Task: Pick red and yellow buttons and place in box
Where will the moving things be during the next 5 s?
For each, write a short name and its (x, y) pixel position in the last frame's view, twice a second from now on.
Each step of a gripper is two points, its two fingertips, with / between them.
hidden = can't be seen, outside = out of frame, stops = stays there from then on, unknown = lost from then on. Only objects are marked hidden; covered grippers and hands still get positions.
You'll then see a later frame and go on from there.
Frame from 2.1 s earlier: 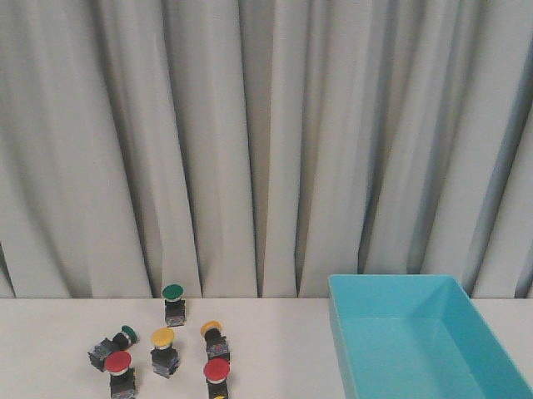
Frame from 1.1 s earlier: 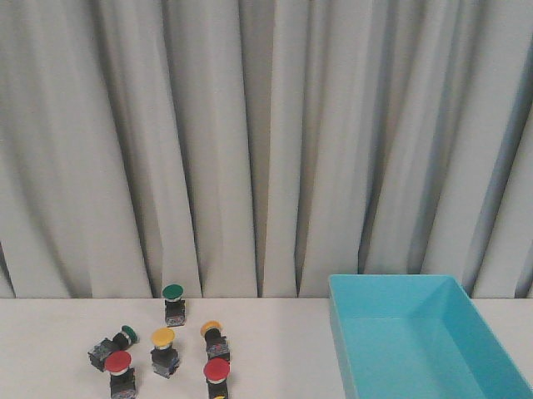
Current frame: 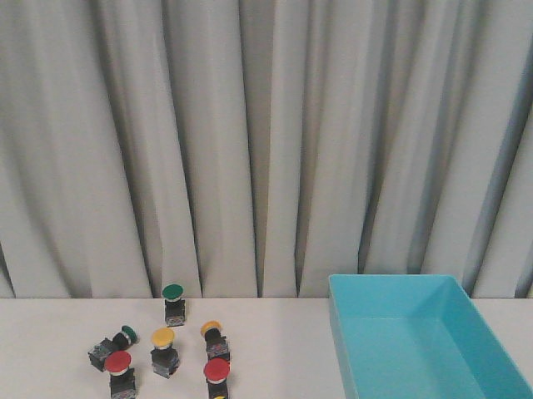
red mushroom push button: (121, 376) (121, 376) (121, 376) (121, 376) (121, 376) (121, 376) (121, 376) (120, 376) (119, 375) (118, 374) (130, 346)
robot's left gripper: outside outside outside/(21, 286) (65, 312)/(94, 313) (103, 315)/(130, 317) (106, 341)/(133, 343) (107, 358)/(133, 360) (108, 373)/(134, 375) (108, 368)/(133, 370) (114, 365)/(132, 365) (117, 357)/(134, 357)

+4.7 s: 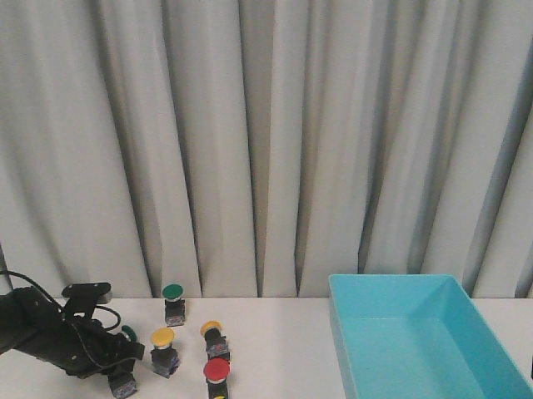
red mushroom push button: (119, 373) (136, 330) (153, 286) (171, 242) (171, 242) (171, 242) (171, 242) (171, 242) (171, 244) (171, 243) (232, 208)
robot's left gripper: (114, 366)/(132, 366) (114, 329)/(132, 330) (155, 235)/(164, 240) (164, 227)/(170, 232) (164, 227)/(170, 232) (164, 227)/(170, 232) (164, 227)/(170, 232) (164, 227)/(170, 232) (164, 229)/(170, 234) (159, 217)/(171, 221) (151, 205)/(171, 208)
robot's right gripper: outside (531, 328)/outside (388, 271)/(409, 244) (320, 253)/(332, 216) (235, 247)/(251, 212) (191, 274)/(208, 237) (179, 276)/(197, 239) (173, 275)/(188, 245) (176, 273)/(187, 251) (177, 272)/(188, 251) (226, 242)/(239, 227)

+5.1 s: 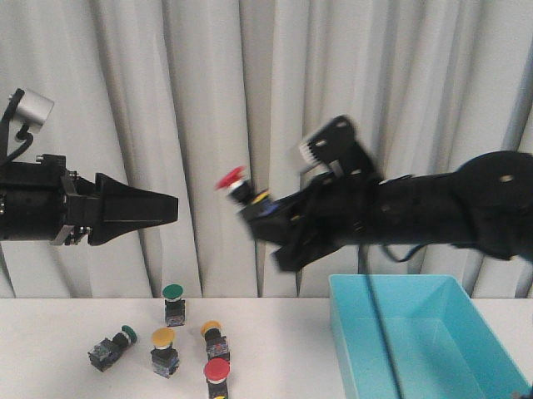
red mushroom push button: (249, 199) (397, 244) (386, 336) (392, 348) (393, 361) (393, 366) stops
robot's left gripper: (150, 206)/(170, 210) (127, 240)/(149, 252) (126, 242)/(147, 254) (126, 242)/(147, 254) (126, 244)/(147, 254) (126, 244)/(147, 254) (126, 244)/(147, 254) (111, 260)/(132, 272) (88, 272)/(108, 281) (69, 193)/(95, 199) (87, 211)/(112, 213)
robot's right gripper: (262, 223)/(275, 212) (393, 265)/(407, 263) (384, 353)/(398, 354) (392, 366)/(407, 366) (391, 371)/(408, 370) (394, 318)/(418, 316) (409, 225)/(422, 224) (474, 174)/(474, 174) outside outside outside

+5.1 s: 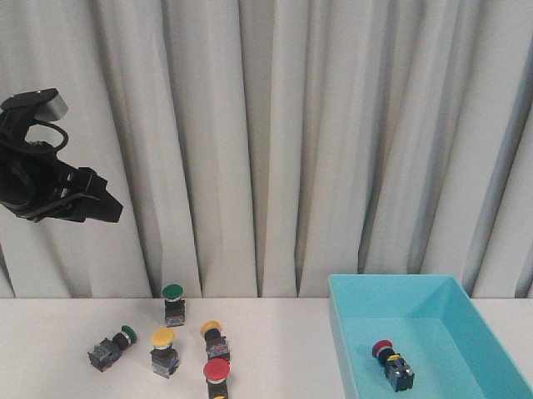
yellow mushroom push button: (164, 352) (164, 352) (164, 352) (164, 352) (164, 352) (164, 352) (163, 352) (158, 310) (165, 244) (205, 200) (220, 186)
robot's left gripper: (90, 213)/(115, 213) (130, 245)/(153, 248) (144, 289)/(166, 292) (154, 308)/(175, 312) (156, 326)/(177, 330) (157, 338)/(177, 342) (159, 338)/(176, 341) (156, 310)/(173, 313) (152, 220)/(171, 220) (188, 175)/(203, 169) (199, 162)/(212, 153)
robot's right gripper: outside outside outside outside outside outside outside outside outside (416, 218)/(423, 209) (296, 216)/(328, 175)

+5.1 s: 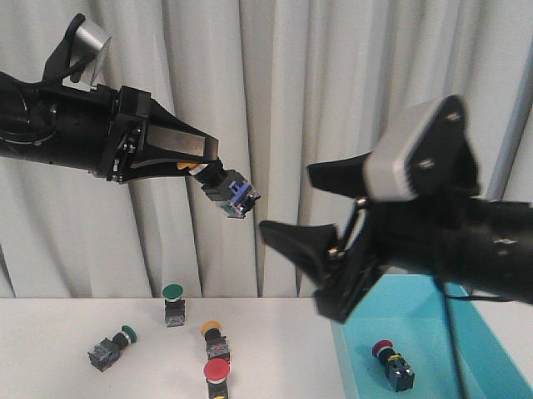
yellow mushroom push button: (222, 185) (223, 188) (223, 188) (227, 185) (231, 183) (259, 166) (399, 122) (463, 195) (432, 317) (431, 344) (433, 358)
robot's left gripper: (200, 161)/(213, 151) (202, 164)/(214, 155) (202, 165)/(214, 155) (202, 165)/(214, 155) (202, 164)/(215, 154) (200, 153)/(220, 136) (176, 173)/(199, 167) (165, 184)/(186, 183) stops
robot's right gripper: (275, 224)/(309, 182) (223, 211)/(259, 171) (221, 214)/(250, 181) (223, 210)/(241, 189) (223, 210)/(240, 189) (249, 192)/(267, 175) (427, 119)/(451, 114) (443, 206)/(463, 204) (423, 336)/(441, 333) (426, 361)/(443, 359) (424, 362)/(447, 359)

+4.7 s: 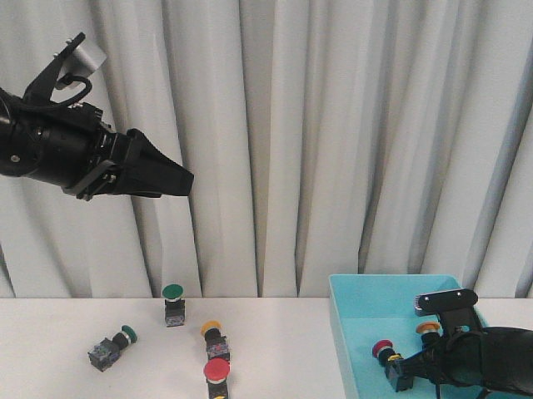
yellow mushroom push button: (431, 346) (434, 365) stops
robot's left gripper: (165, 186)/(185, 185) (165, 186)/(185, 185) (162, 193)/(174, 193) (156, 201)/(156, 201) (123, 238)/(123, 238) outside outside outside outside outside outside
robot's right gripper: (426, 361)/(444, 359) (425, 354)/(448, 351) (448, 216)/(452, 215) (433, 224)/(433, 223) outside outside stops

